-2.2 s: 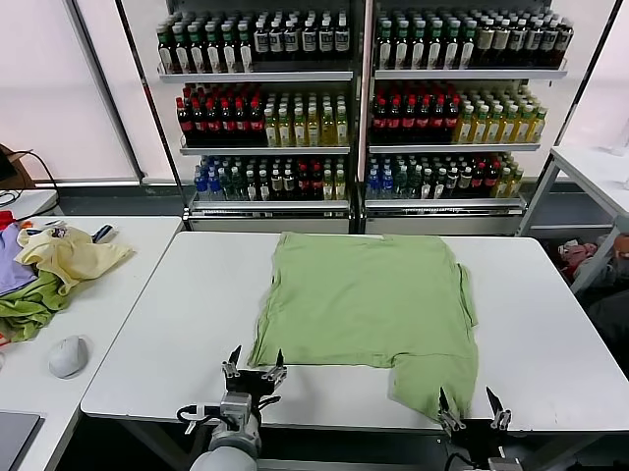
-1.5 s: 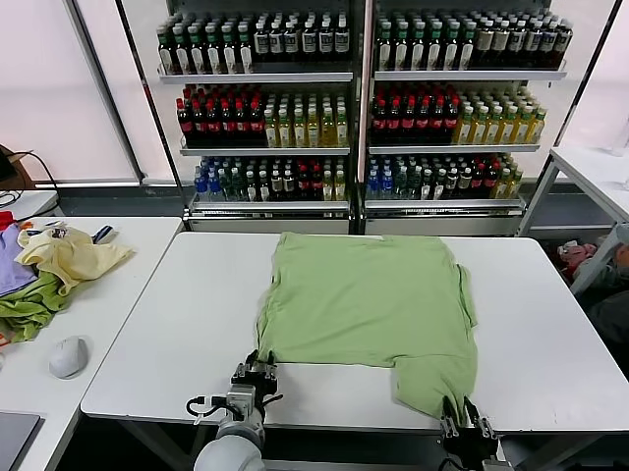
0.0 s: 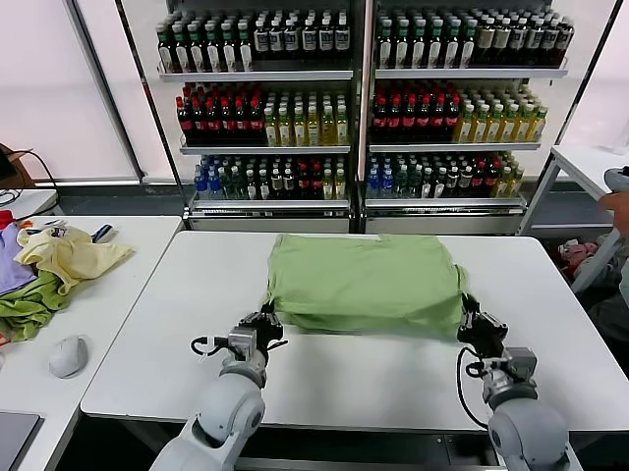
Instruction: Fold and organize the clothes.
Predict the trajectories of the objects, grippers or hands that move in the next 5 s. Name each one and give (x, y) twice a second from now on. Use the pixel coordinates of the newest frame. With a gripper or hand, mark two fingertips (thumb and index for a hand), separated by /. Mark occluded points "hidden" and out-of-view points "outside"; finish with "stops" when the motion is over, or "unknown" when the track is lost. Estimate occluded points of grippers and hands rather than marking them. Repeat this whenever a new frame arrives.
light green shirt: (367, 286) (366, 285) (365, 284) (365, 284) (366, 284) (368, 290) (371, 307) (371, 321) (370, 329) (369, 335) (369, 335)
grey handheld controller: (620, 183) (618, 189) (616, 196) (613, 203) (611, 206) hidden hidden hidden hidden (605, 171) (583, 180)
human hand: (627, 172)/(599, 200) (626, 176)/(598, 206) (625, 180)/(597, 212) (620, 185)/(593, 220) (616, 189)/(591, 225) outside outside outside outside (615, 153)/(583, 185) (588, 160)/(562, 193)
robot's left gripper: (268, 302)/(271, 302) (268, 297)/(274, 297) (254, 303)/(281, 306) (252, 307)/(281, 309) (266, 313)/(274, 314) (266, 320)/(269, 320) (269, 342)/(271, 342) (252, 371)/(256, 371) (226, 350)/(254, 353) (237, 301)/(273, 303) (242, 277)/(275, 279)
robot's right gripper: (463, 289)/(460, 289) (454, 278)/(440, 280) (489, 295)/(452, 297) (485, 315)/(458, 314) (476, 321)/(470, 320) (476, 325)/(473, 325) (485, 347)/(481, 347) (495, 363)/(483, 364) (506, 327)/(468, 330) (472, 279)/(435, 281) (445, 254)/(413, 257)

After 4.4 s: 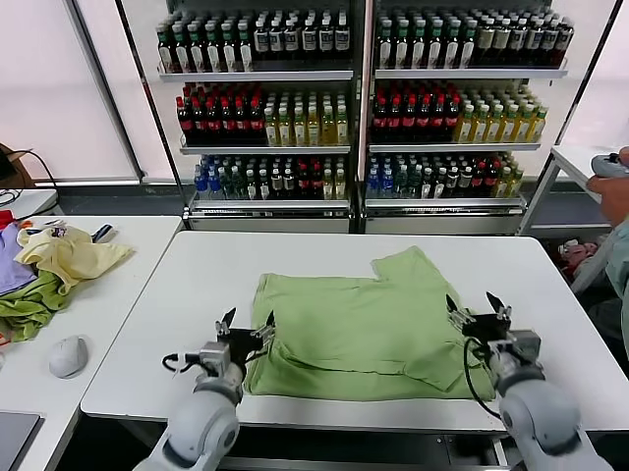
light green shirt: (369, 335) (369, 335) (369, 335) (367, 333) (365, 332) (364, 332) (368, 337) (368, 351) (368, 352) (367, 352) (353, 351)
grey handheld controller: (610, 169) (584, 179) (580, 184) (593, 176) (607, 168) (618, 168) (619, 198) (621, 202) (623, 222) (616, 235) (601, 229)
human hand: (621, 151)/(589, 184) (589, 159)/(562, 192) (583, 165)/(561, 198) (597, 159)/(575, 193) (611, 152)/(589, 187) (622, 153)/(601, 189) (624, 182)/(604, 219) (627, 191)/(603, 218) (627, 213)/(608, 237) (624, 223)/(605, 255) (603, 214)/(584, 246)
robot's left gripper: (233, 310)/(271, 312) (243, 279)/(276, 281) (243, 278)/(275, 279) (254, 285)/(271, 285) (264, 285)/(266, 285) (263, 275)/(265, 275) (259, 295)/(261, 295) (253, 321)/(262, 322) (235, 332)/(267, 333) (247, 346)/(272, 344) (255, 348)/(259, 348)
robot's right gripper: (480, 287)/(442, 289) (448, 257)/(415, 260) (436, 252)/(406, 254) (421, 264)/(407, 264) (415, 264)/(413, 264) (427, 247)/(425, 247) (449, 271)/(447, 271) (456, 308)/(446, 308) (477, 320)/(444, 321) (496, 325)/(454, 325) (502, 325)/(459, 324)

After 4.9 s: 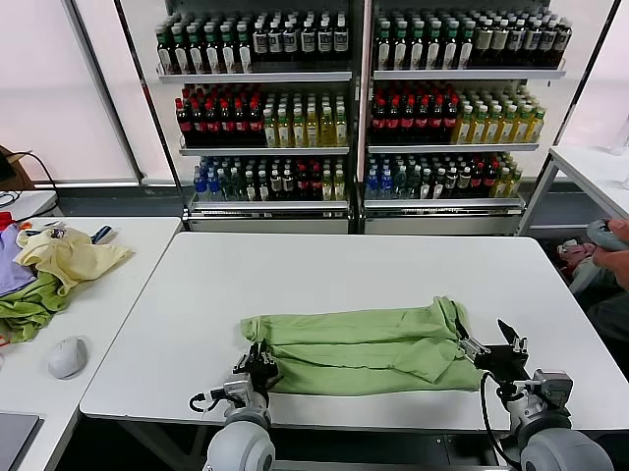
light green shirt: (364, 352) (309, 347) (269, 341) (276, 339) (294, 339) (308, 339) (308, 339) (306, 339) (296, 338) (252, 325) (155, 288)
grey handheld controller: (608, 237) (571, 197) hidden hidden hidden (625, 192) (613, 217) (608, 230) (598, 219) (590, 165) hidden
human hand: (609, 223)/(594, 255) (580, 179)/(545, 212) outside outside outside (627, 184)/(612, 209) (625, 201)/(594, 232) (610, 212)/(590, 248) (595, 204)/(581, 237) (595, 154)/(568, 188) outside
robot's left gripper: (256, 349)/(263, 348) (211, 341)/(214, 340) (156, 307)/(159, 306) (257, 294)/(260, 293) (321, 303)/(331, 300) (314, 306)/(344, 300) (242, 321)/(279, 318) (239, 336)/(265, 335) (251, 343)/(255, 342) (208, 311)/(211, 310) (150, 259)/(153, 258)
robot's right gripper: (501, 325)/(458, 324) (506, 320)/(463, 318) (500, 317)/(457, 316) (499, 318)/(456, 318) (498, 317)/(455, 317) (495, 317)/(453, 316) (495, 317)/(453, 316) (500, 319)/(457, 317) (503, 320)/(458, 319) (499, 317)/(455, 316) (492, 312)/(449, 312)

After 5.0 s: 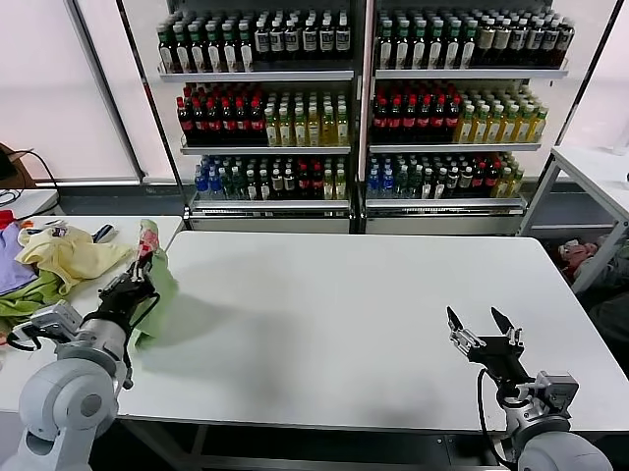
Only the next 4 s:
light green shirt: (150, 287) (226, 307) (284, 314) (301, 315) (304, 317) (311, 316) (339, 302) (359, 294) (363, 296)
robot's left gripper: (146, 260)/(149, 259) (254, 288)/(257, 288) (333, 300)/(339, 300) (331, 293)/(359, 294) (247, 299)/(286, 296) (225, 315)/(267, 313) (222, 321)/(265, 319) (226, 325)/(269, 325) (232, 329)/(275, 329)
robot's right gripper: (492, 313)/(449, 312) (492, 310)/(449, 309) (495, 305)/(452, 304) (468, 301)/(427, 301) (394, 310)/(357, 312) (362, 321)/(339, 322) (371, 306)/(367, 306) (419, 274)/(404, 277) (464, 283)/(426, 287)

